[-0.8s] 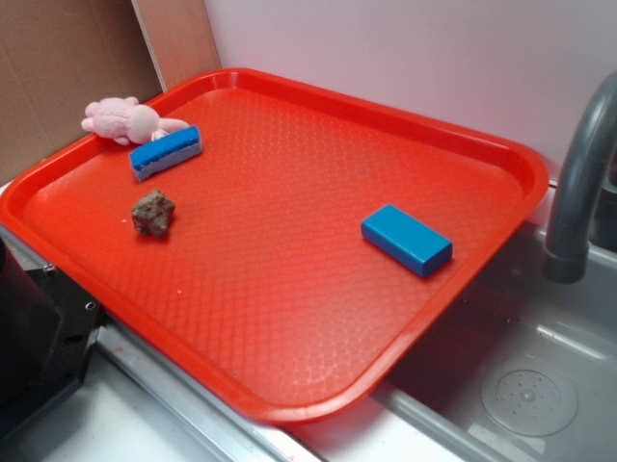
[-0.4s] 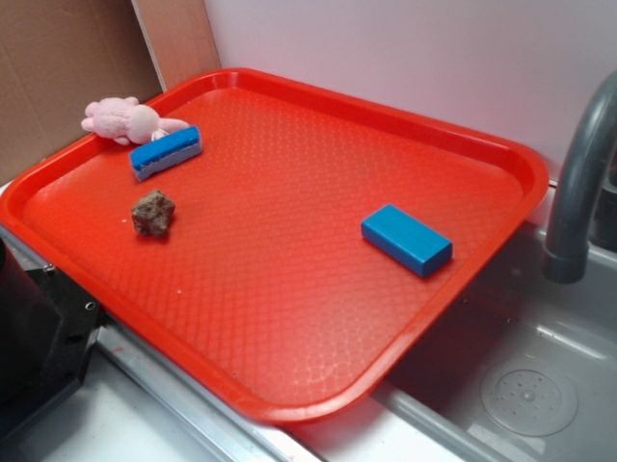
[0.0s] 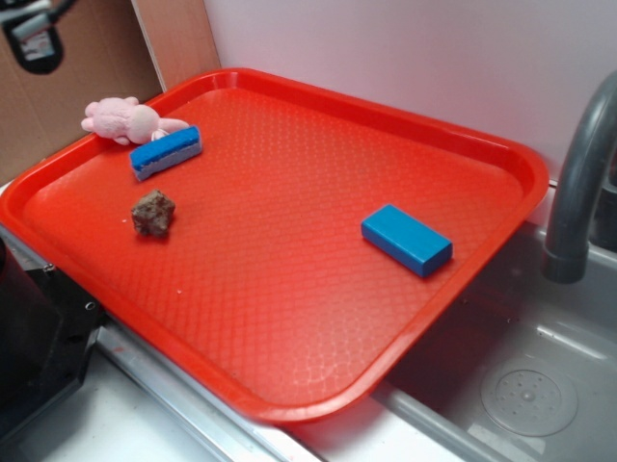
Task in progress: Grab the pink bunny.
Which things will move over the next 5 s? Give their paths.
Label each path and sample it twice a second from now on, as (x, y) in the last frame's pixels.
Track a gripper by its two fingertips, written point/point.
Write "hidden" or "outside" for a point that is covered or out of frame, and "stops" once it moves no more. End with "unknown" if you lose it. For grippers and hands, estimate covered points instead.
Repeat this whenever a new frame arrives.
robot's right gripper: (33, 31)/(56, 58) (40, 37)/(51, 64) (67, 47)/(69, 76) (117, 52)/(90, 88) (133, 66)/(102, 104) (152, 87)/(123, 122) (172, 110)/(147, 148) (185, 112)/(161, 148) (186, 116)/(165, 148) (164, 127)/(147, 146) (85, 36)/(72, 40)

